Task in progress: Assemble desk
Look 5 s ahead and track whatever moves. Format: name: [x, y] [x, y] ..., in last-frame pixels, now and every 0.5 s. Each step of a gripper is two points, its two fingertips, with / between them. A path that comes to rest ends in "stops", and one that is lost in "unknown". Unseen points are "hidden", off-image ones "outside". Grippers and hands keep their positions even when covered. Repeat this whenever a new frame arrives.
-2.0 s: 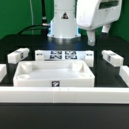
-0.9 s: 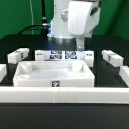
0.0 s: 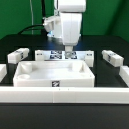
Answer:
white square tabletop: [54, 75] [54, 75] [54, 75] [54, 75] [54, 76] [58, 76] [76, 78] [86, 79] [89, 79] stops
gripper: [67, 56]/[65, 50] [64, 59]/[62, 52] [61, 70]/[59, 62] [61, 70]/[59, 65] [60, 68]/[60, 67] [61, 68]/[60, 67] [80, 71]/[80, 70] [93, 72]/[92, 72] [93, 73]/[92, 71] [94, 63]/[93, 56] [111, 56]/[113, 50]

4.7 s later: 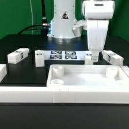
gripper: [97, 57]/[98, 50] [112, 57]/[114, 51] [110, 56]/[118, 51] [111, 54]/[128, 51] [110, 55]/[128, 52] [108, 54]/[127, 52] [107, 53]/[125, 51] [107, 55]/[124, 54] [107, 60]/[124, 58] [110, 60]/[120, 59] [112, 59]/[119, 58]

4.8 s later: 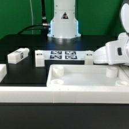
white table leg: hidden hidden hidden [117, 45] [120, 41] [122, 37] [125, 41] [126, 43] [126, 50] [126, 55] [126, 60]
gripper: [112, 60]/[119, 59] [111, 49]/[119, 47] [111, 46]/[119, 45] [116, 39]/[125, 38] [118, 40]/[128, 39] [121, 27]/outside [123, 27]/outside [124, 30]/outside [124, 38]/outside [125, 40]/outside [123, 46]/outside

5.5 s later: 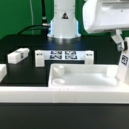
gripper: [126, 49]/outside [126, 49]/outside [120, 48]/outside [124, 40]/outside [121, 47]/outside [119, 50]/outside [125, 45]/outside outside outside [123, 45]/outside [122, 45]/outside

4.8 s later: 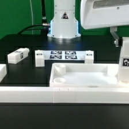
gripper: [122, 45]/outside [121, 44]/outside [121, 43]/outside [125, 43]/outside [120, 42]/outside [117, 45]/outside [117, 47]/outside [118, 46]/outside [122, 45]/outside [119, 45]/outside [119, 44]/outside

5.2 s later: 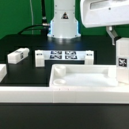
gripper: [120, 44]/outside [122, 43]/outside [119, 43]/outside [114, 44]/outside [114, 45]/outside [118, 47]/outside [123, 46]/outside [121, 47]/outside [122, 46]/outside [124, 46]/outside [123, 45]/outside

